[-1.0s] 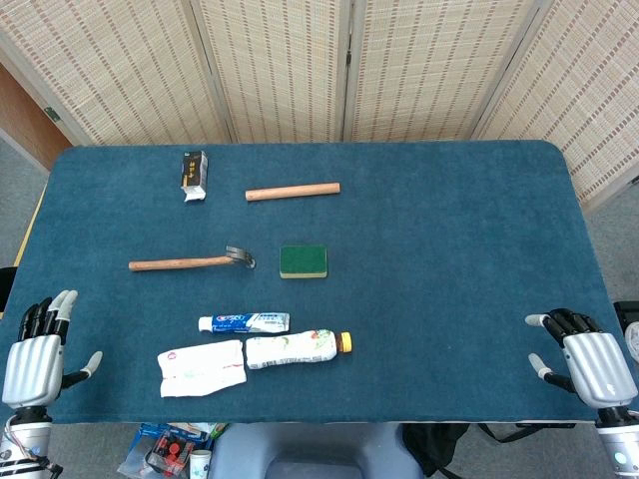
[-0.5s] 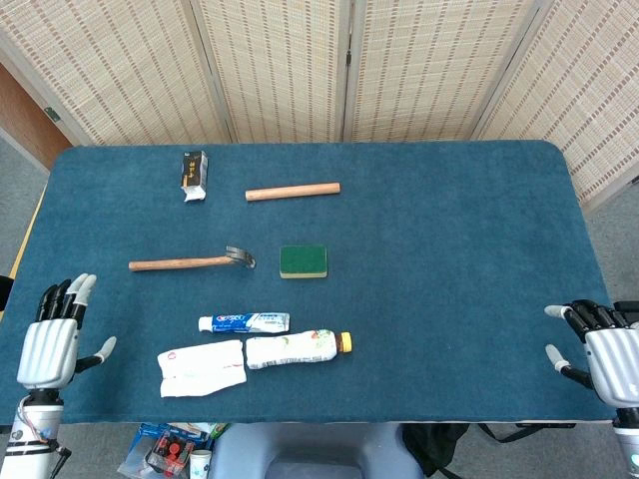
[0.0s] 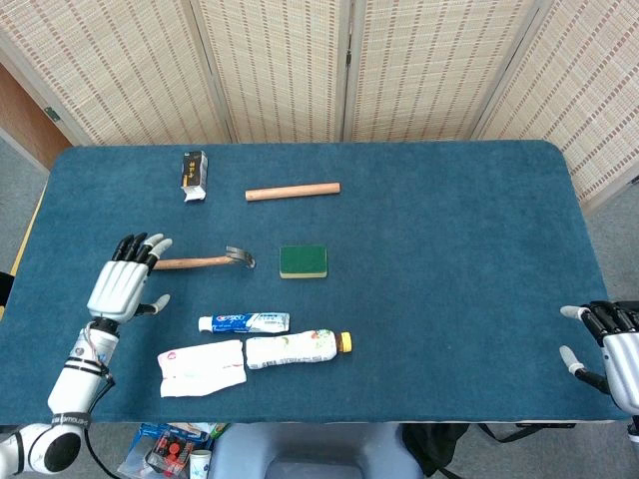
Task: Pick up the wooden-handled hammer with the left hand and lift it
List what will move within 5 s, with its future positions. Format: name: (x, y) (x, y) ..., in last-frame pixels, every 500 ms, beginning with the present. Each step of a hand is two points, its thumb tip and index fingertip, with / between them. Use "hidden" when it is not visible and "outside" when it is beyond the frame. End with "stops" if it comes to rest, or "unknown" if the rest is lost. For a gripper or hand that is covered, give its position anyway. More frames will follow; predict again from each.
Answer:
wooden-handled claw hammer: (194, 261) (194, 261) (194, 261) (194, 261) (194, 261) (193, 262) (194, 261) (206, 252) (232, 251) (241, 254) (231, 252)
left hand: (168, 296)/(170, 241) (193, 272)/(202, 233) (205, 274)/(212, 243) (209, 273)/(215, 249) (210, 270)/(215, 251) (210, 267)/(214, 253) (215, 263)/(217, 252) (232, 256)/(235, 243) (255, 257)/(261, 245) (265, 260)/(269, 248) (255, 257)/(259, 246)
right hand: (562, 347)/(562, 309) (565, 351)/(566, 313) (571, 351)/(572, 315) (573, 352)/(575, 315) (575, 353)/(577, 316) stops

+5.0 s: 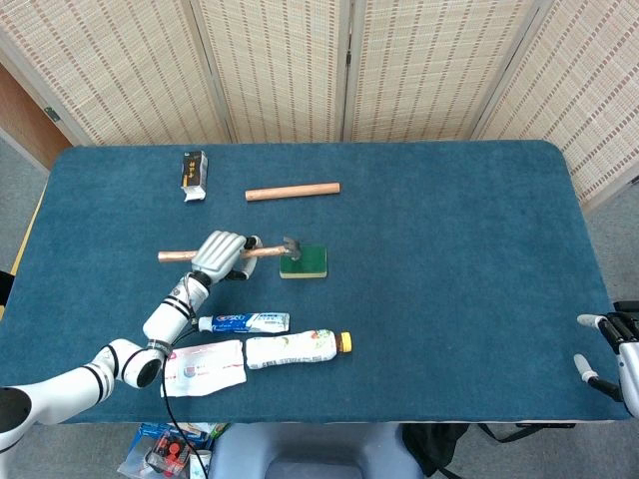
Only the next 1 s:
wooden-handled claw hammer: (231, 252) (232, 253) (194, 249)
left hand: (255, 257)/(259, 246) (256, 257)/(260, 246) (219, 251)/(222, 239)

